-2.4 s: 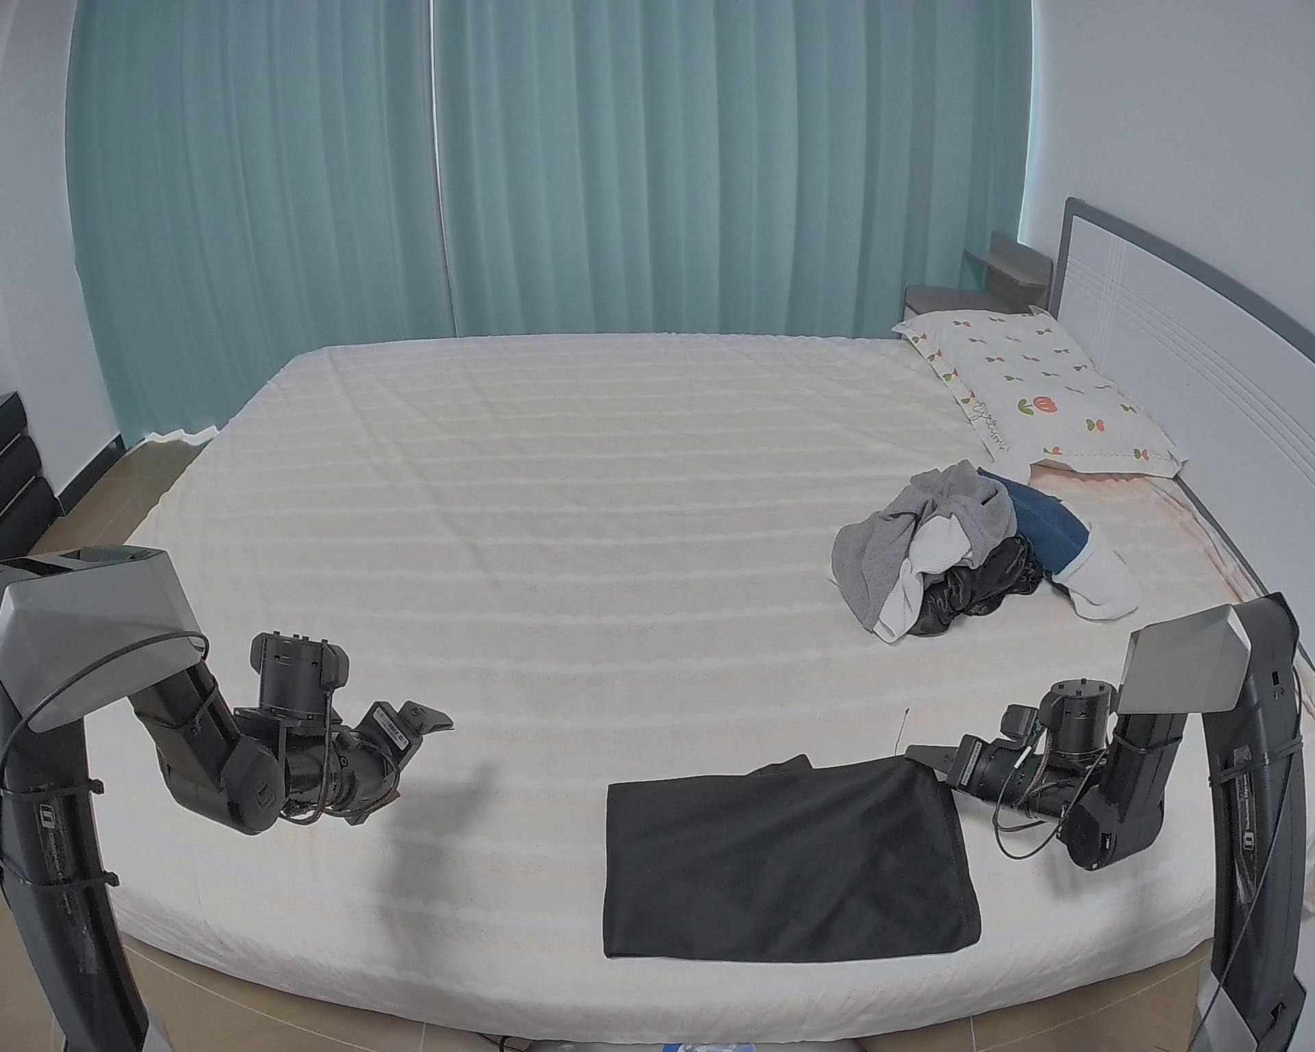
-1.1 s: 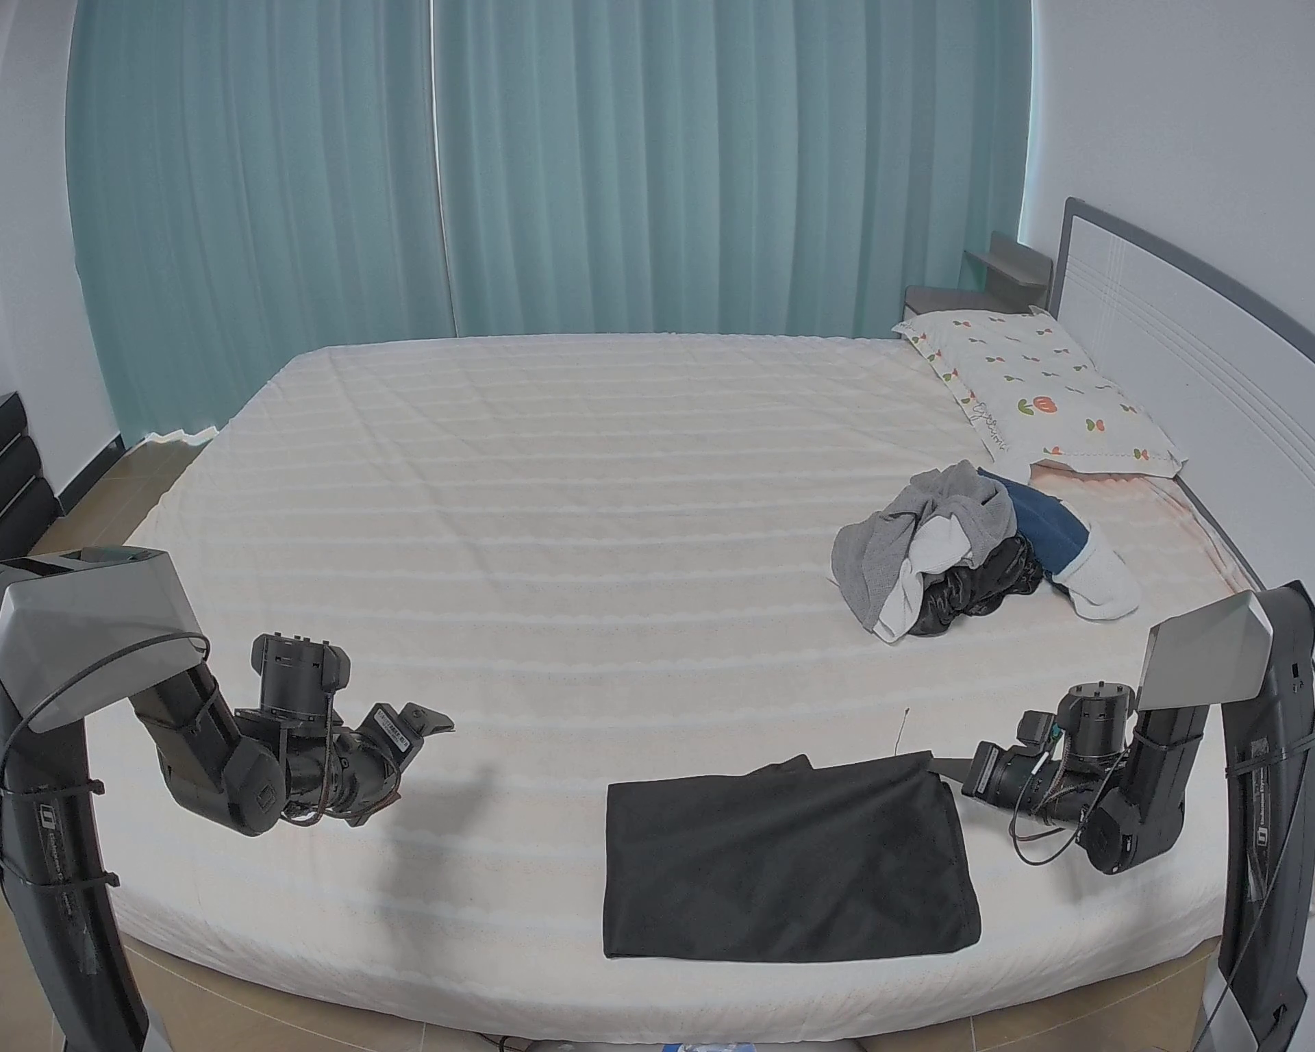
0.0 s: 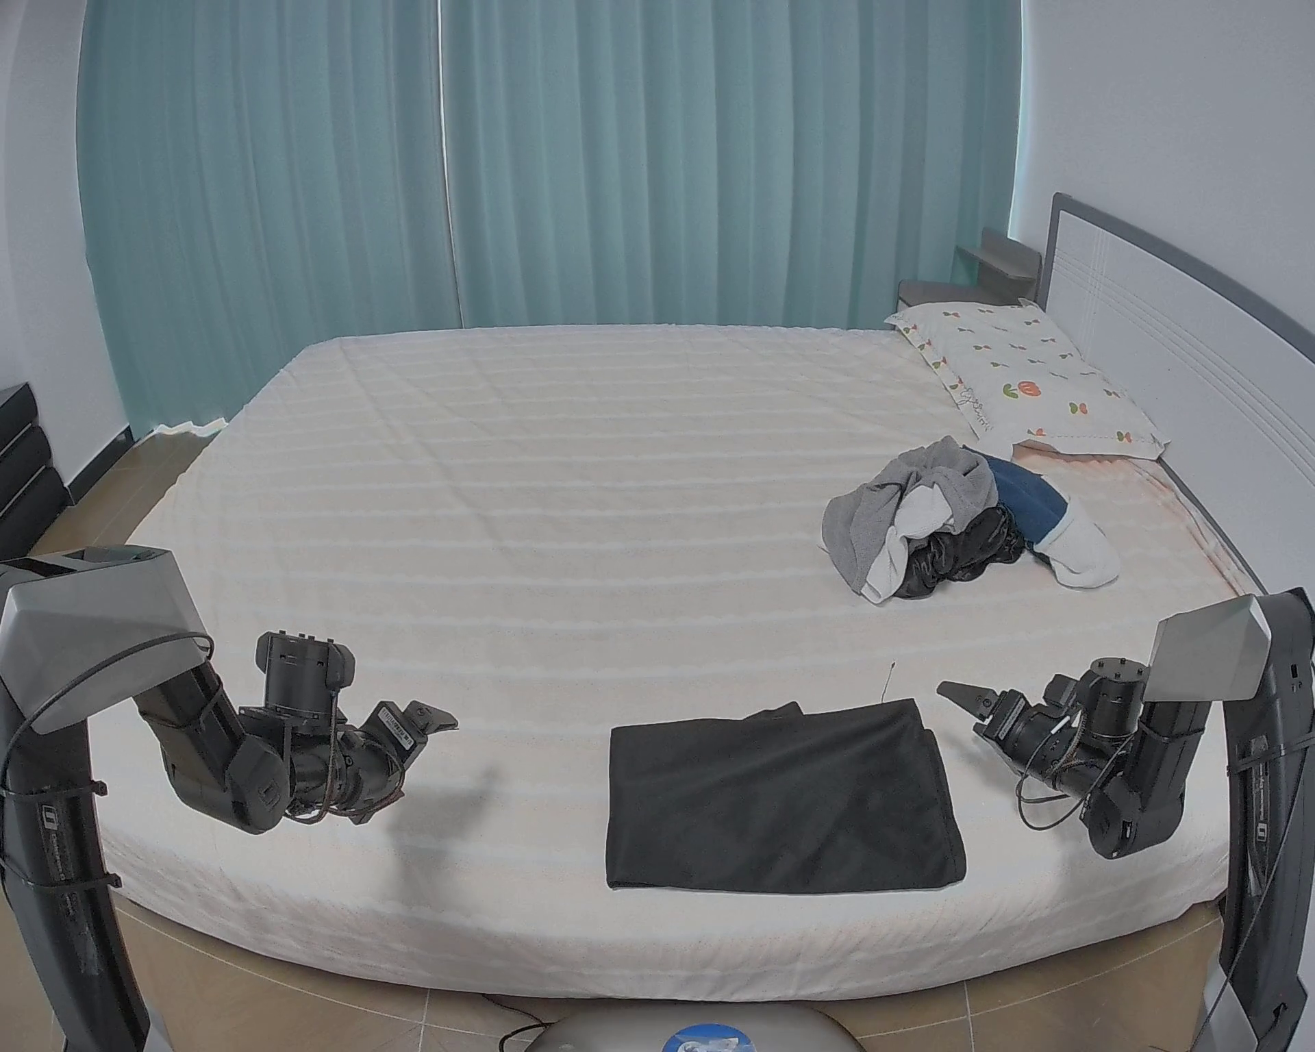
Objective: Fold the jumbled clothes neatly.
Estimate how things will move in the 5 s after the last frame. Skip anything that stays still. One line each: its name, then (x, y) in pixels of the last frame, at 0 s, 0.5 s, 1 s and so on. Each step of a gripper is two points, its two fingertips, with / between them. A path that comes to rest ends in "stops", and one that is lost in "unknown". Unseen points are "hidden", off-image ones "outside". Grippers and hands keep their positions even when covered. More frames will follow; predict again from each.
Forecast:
black folded trousers: (783, 803) (741, 808) (699, 813) (657, 818) (657, 818) (657, 818) (658, 818) (659, 819) (654, 821) (639, 822) (628, 821)
robot's left gripper: (401, 788)/(453, 722) (431, 791)/(487, 727) (461, 792)/(524, 733) (450, 797)/(521, 753) (460, 803)/(536, 766) (474, 812)/(545, 777) (504, 797)/(511, 794) (498, 794)/(505, 790) (488, 792)/(495, 788) (475, 790)/(482, 785) (462, 786)/(468, 782)
robot's right gripper: (945, 681)/(979, 721) (945, 680)/(979, 720) (942, 686)/(977, 724) (937, 694)/(972, 732) (934, 698)/(971, 735) stops

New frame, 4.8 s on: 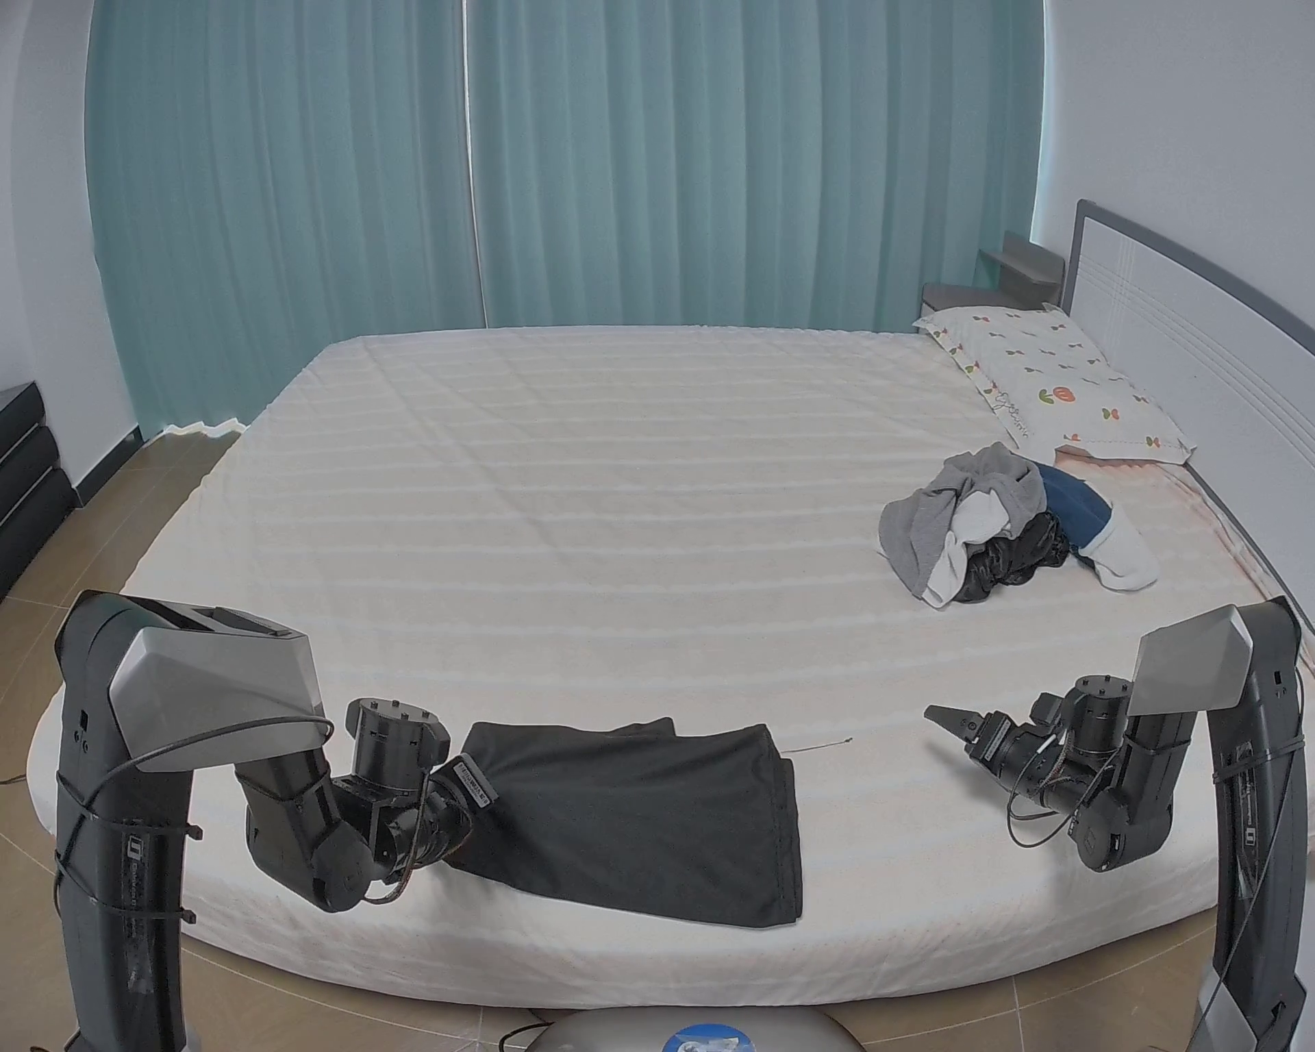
robot's left gripper: (466, 788)/(473, 783) (461, 787)/(467, 782) (459, 790)/(466, 785) (456, 800)/(466, 794) (420, 818)/(488, 770) (363, 767)/(418, 705) (268, 648)/(332, 591) (133, 583)/(209, 546) (59, 688)/(145, 701) (58, 858)/(159, 915) (75, 872)/(164, 936)
robot's right gripper: (932, 704)/(970, 740) (931, 706)/(970, 741) (931, 707)/(970, 741) (931, 707)/(970, 741) (931, 705)/(970, 739) (942, 669)/(985, 700) (1026, 615)/(1079, 628) (1141, 679)/(1198, 649) (1194, 849)/(1258, 785) (1224, 890)/(1299, 834) (1227, 896)/(1295, 843)

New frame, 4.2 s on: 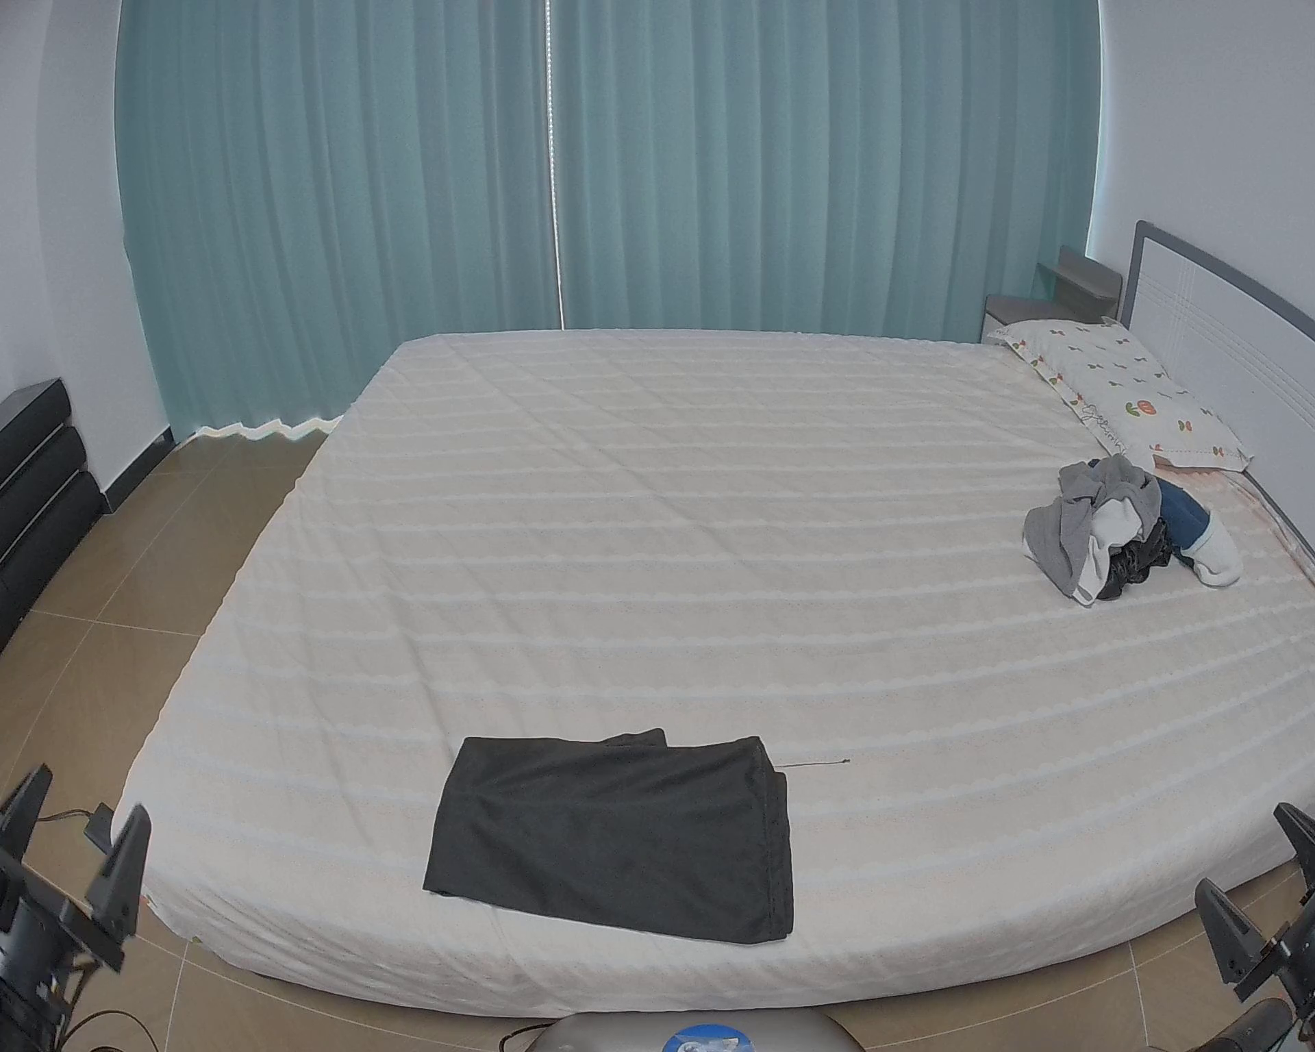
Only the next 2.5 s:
robot's left gripper: (47, 764)/(139, 803) (70, 867)/(166, 931) (63, 867)/(151, 923) (83, 876)/(173, 946) (58, 866)/(149, 921) (74, 875)/(168, 938)
robot's right gripper: (1208, 873)/(1280, 804) (1231, 889)/(1301, 839) (1237, 885)/(1306, 833) (1231, 890)/(1300, 836) stops

